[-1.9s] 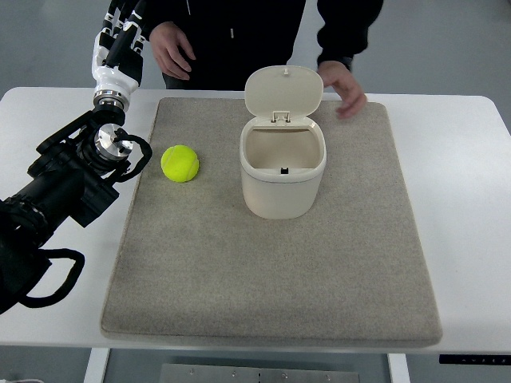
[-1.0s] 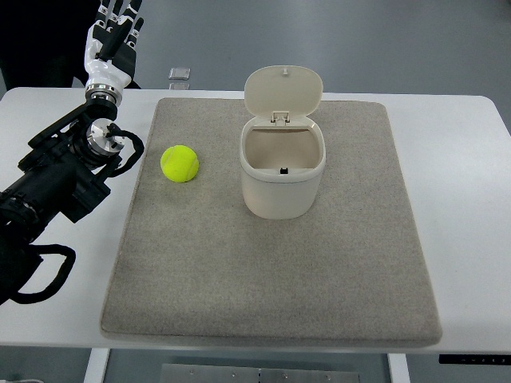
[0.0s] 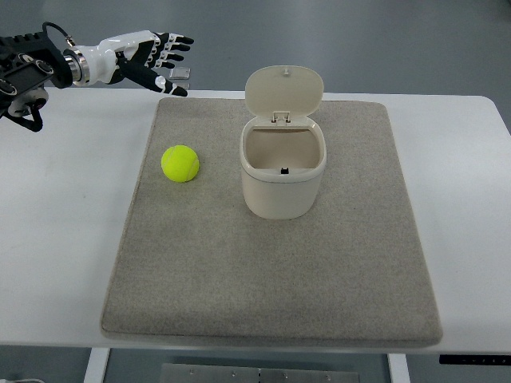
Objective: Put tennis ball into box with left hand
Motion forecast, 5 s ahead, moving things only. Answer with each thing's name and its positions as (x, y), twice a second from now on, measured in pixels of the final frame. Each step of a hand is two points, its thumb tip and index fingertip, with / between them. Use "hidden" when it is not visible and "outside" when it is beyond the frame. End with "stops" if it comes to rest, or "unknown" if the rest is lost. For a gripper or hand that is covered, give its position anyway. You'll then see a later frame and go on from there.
black and white robot hand: (187, 94)/(193, 41) (166, 120)/(191, 69) (156, 140)/(186, 88) (165, 124)/(184, 70) outside (175, 23)/(152, 0) (165, 113)/(192, 59) (141, 153)/(180, 106) (144, 166)/(185, 121) (157, 175)/(195, 131) (165, 183)/(200, 138)

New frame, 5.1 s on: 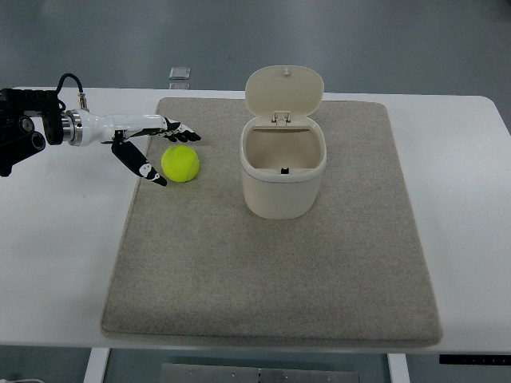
yellow tennis ball: (180, 164) (180, 164) (180, 164) (179, 164) (178, 165) (182, 145) (186, 106) (195, 10) hidden hidden hidden
black and white robot hand: (166, 185)/(200, 139) (168, 181)/(200, 136) (171, 185)/(201, 140) (175, 187)/(202, 149) (181, 186)/(201, 159) (187, 164)/(204, 137) (196, 123)/(208, 97) (210, 23)/(214, 0) outside outside outside

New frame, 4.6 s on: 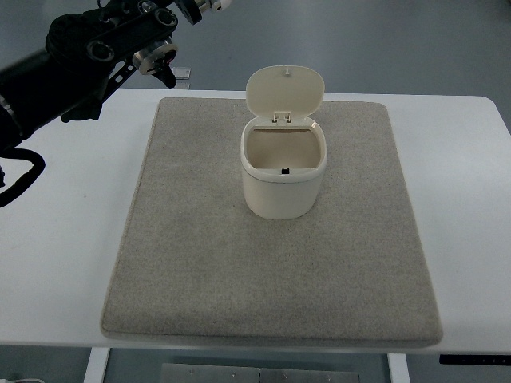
yellow tennis ball: hidden hidden hidden (304, 129) (291, 138) (287, 135) (283, 137) (281, 137) (284, 133) (286, 134) (283, 144)
black and white robot hand: outside outside outside (296, 156)/(337, 134) (283, 164)/(322, 145) (280, 162)/(318, 142) (276, 164)/(313, 144) (275, 163)/(310, 143) (279, 160)/(313, 139) (280, 161)/(315, 139) (284, 162)/(323, 136)

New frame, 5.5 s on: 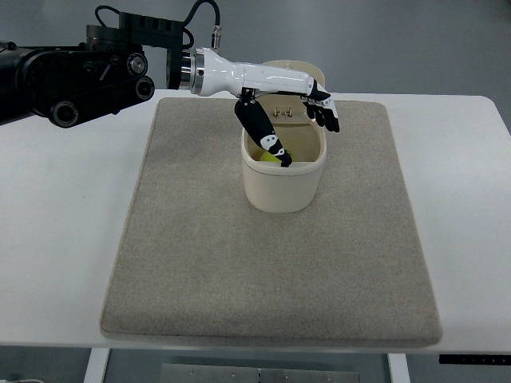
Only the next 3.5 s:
black and white robot hand: (290, 164)/(337, 131) (361, 55)/(376, 41) outside outside outside outside (57, 36)/(34, 4) (60, 55)/(38, 25)

